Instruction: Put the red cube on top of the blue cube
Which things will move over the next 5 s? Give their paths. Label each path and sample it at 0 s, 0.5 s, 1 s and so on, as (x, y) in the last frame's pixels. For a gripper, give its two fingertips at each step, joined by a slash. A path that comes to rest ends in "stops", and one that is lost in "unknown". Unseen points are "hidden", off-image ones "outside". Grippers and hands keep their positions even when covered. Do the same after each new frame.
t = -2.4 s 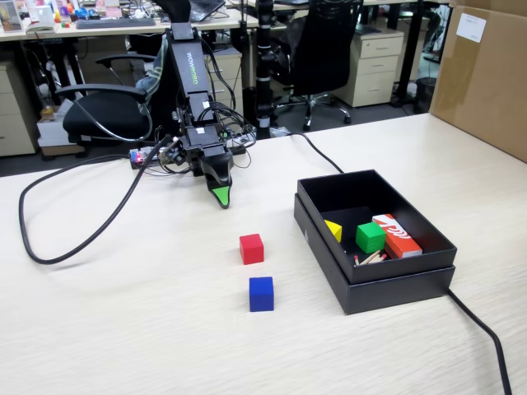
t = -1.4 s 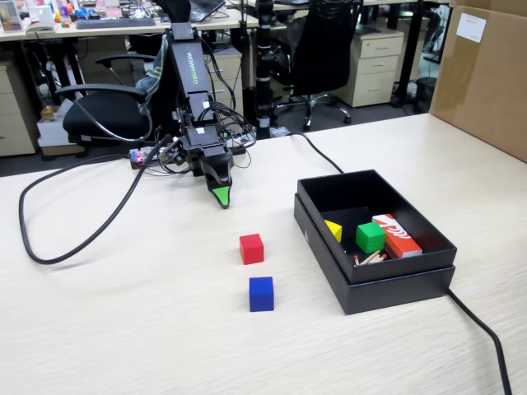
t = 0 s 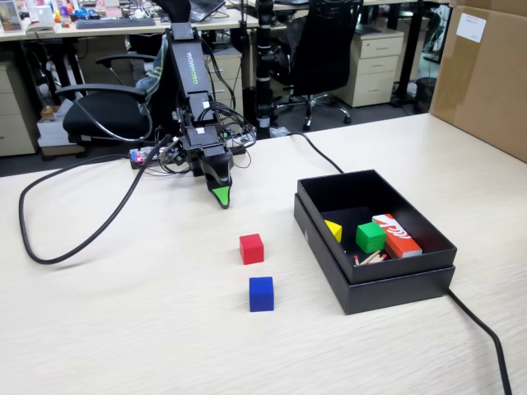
black robot gripper: (225, 207)/(224, 184) (225, 207)/(224, 184) (225, 207)/(224, 184) (224, 207)/(224, 186) (224, 205)/(225, 189) (223, 203)/(226, 192) (226, 201)/(231, 196) (234, 200)/(244, 201) (240, 213)/(253, 221) (245, 239)/(257, 251) (249, 248)/(259, 261)

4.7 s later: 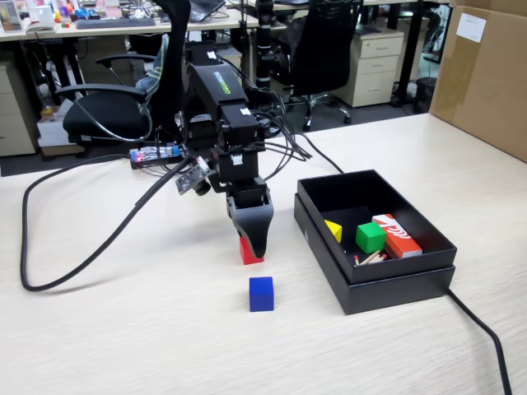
red cube: (251, 249) (251, 249) (250, 239) (258, 201) (258, 228) (259, 254) (260, 268) (263, 276) stops
black robot gripper: (247, 244)/(259, 257) (250, 251)/(259, 264) (249, 241)/(253, 255) (254, 202)/(261, 216) (255, 228)/(261, 244) (256, 255)/(261, 271) (257, 268)/(262, 286) (260, 268)/(266, 285) (256, 263)/(270, 277) (247, 207)/(258, 205) (230, 185)/(239, 178)

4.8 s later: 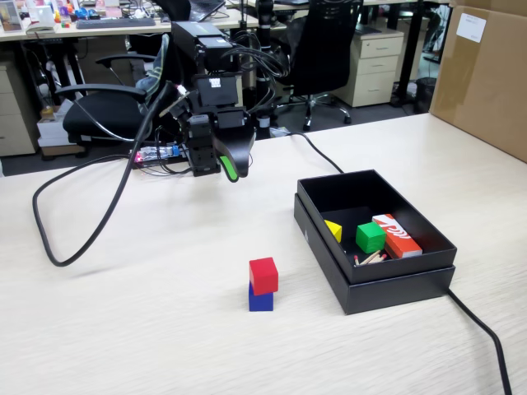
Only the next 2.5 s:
black robot gripper: (234, 181)/(244, 176) (225, 190)/(231, 181) (223, 204)/(227, 193) (223, 204)/(226, 190) (224, 205)/(225, 186) (224, 205)/(224, 183)

